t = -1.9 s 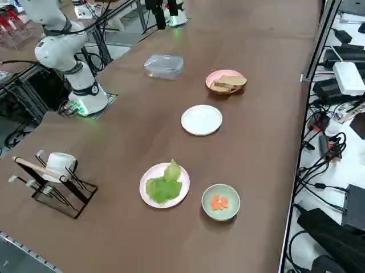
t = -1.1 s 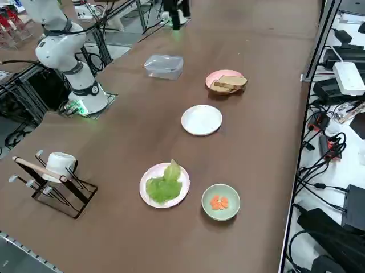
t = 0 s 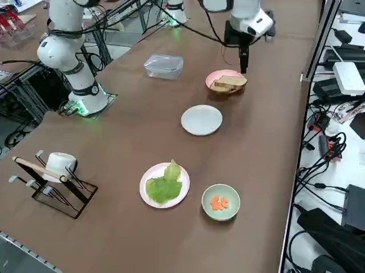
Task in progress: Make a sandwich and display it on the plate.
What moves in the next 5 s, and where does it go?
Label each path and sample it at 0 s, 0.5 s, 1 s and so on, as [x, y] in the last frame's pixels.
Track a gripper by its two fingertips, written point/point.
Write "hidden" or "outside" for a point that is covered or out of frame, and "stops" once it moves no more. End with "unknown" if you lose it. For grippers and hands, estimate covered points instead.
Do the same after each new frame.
slice of bread: [231, 82] [231, 82] [231, 82] [231, 82] [231, 82] [231, 82] [230, 82] [230, 82] [232, 80] [233, 78] [234, 74]
gripper: [243, 73]/[243, 56] [252, 82]/[248, 64] [250, 85]/[247, 67] [248, 88]/[245, 71] [245, 94]/[242, 77] [243, 94]/[241, 77] [243, 92]/[240, 75] [242, 92]/[241, 76] [242, 88]/[241, 81] [243, 85]/[242, 83] [248, 70]/[248, 68]

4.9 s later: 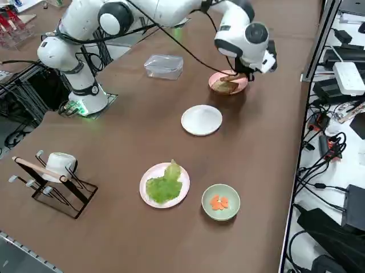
slice of bread: [234, 76] [232, 69] [229, 62] [221, 78] [215, 90] [215, 95] [215, 100] [212, 104] [209, 107] [207, 109] [206, 110]
gripper: [248, 75]/[248, 73] [244, 54]/[244, 52] [242, 66]/[243, 64] [233, 80]/[234, 78] [217, 97]/[218, 95] [217, 105]/[218, 103] [213, 110]/[215, 109] [209, 112]/[210, 112] [206, 117]/[207, 116] [204, 118]/[206, 117] [203, 119]/[205, 119]

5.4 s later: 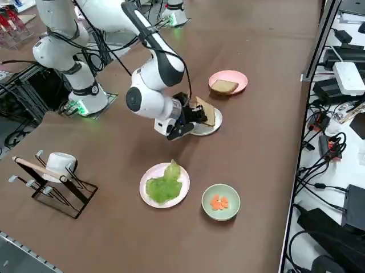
slice of bread: [205, 111] [204, 114] [203, 117] [202, 121] [202, 121] [202, 121] [202, 121] [202, 121] hidden hidden hidden
gripper: [203, 121]/[204, 120] [201, 123]/[203, 123] [197, 126]/[207, 120] [194, 126]/[210, 115] [184, 126]/[200, 111] [179, 128]/[196, 109] [188, 140]/[202, 118] [212, 159]/[217, 136] [216, 181]/[213, 160] [214, 195]/[208, 176] [213, 201]/[209, 187]

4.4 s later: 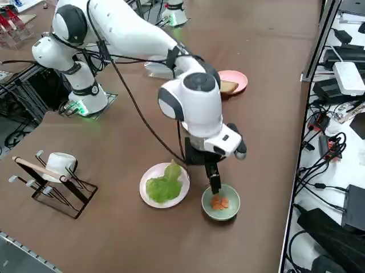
green bowl: [221, 202] [219, 204] [217, 206] [223, 183] [228, 157] [228, 128] [224, 117] [219, 105] [217, 100] [216, 97] [214, 98]
carrot slices: [219, 202] [219, 204] [218, 205] [224, 184] [229, 160] [228, 132] [224, 121] [220, 109] hidden hidden hidden
gripper: [215, 192]/[210, 172] [214, 201]/[209, 185] [213, 196]/[212, 194] [214, 188]/[214, 187] [226, 144]/[225, 143] [227, 116]/[227, 114] [223, 100]/[223, 99] [221, 90]/[221, 88] [220, 87]/[220, 86] [216, 84]/[216, 83] [211, 91]/[211, 90]

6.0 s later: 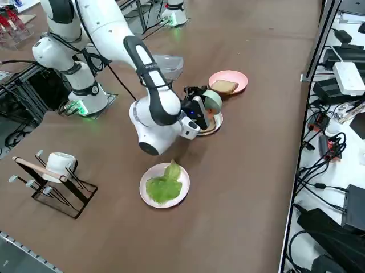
green bowl: [210, 102] [208, 100] [207, 99] [207, 100] [206, 101] [210, 127] [213, 154] [215, 173] [214, 184] [214, 195] [213, 200]
gripper: [206, 90]/[206, 89] [204, 90]/[204, 89] [203, 87]/[202, 86] [201, 83]/[201, 82] [202, 88]/[202, 87] [206, 109]/[205, 108] [207, 140]/[207, 139] [210, 172]/[209, 171] [208, 189]/[207, 188] [209, 194]/[208, 189] [212, 194]/[207, 176]

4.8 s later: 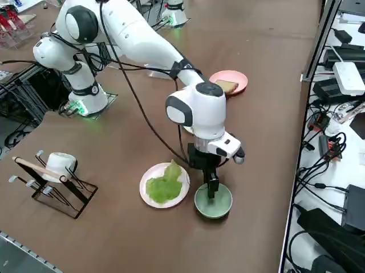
lettuce leaf: [165, 185] [165, 185] [165, 185] [165, 185] [165, 185] [165, 185] [164, 184] [164, 184] [174, 172] [194, 148] [213, 125]
gripper: [211, 196]/[207, 185] [210, 185]/[205, 166] [190, 172]/[187, 152] [169, 185]/[170, 164] [160, 189]/[162, 169] [158, 191]/[161, 172] [159, 190]/[160, 179] [160, 185]/[161, 183] [162, 177]/[162, 176] [184, 149]/[184, 148] [211, 122]/[211, 121]

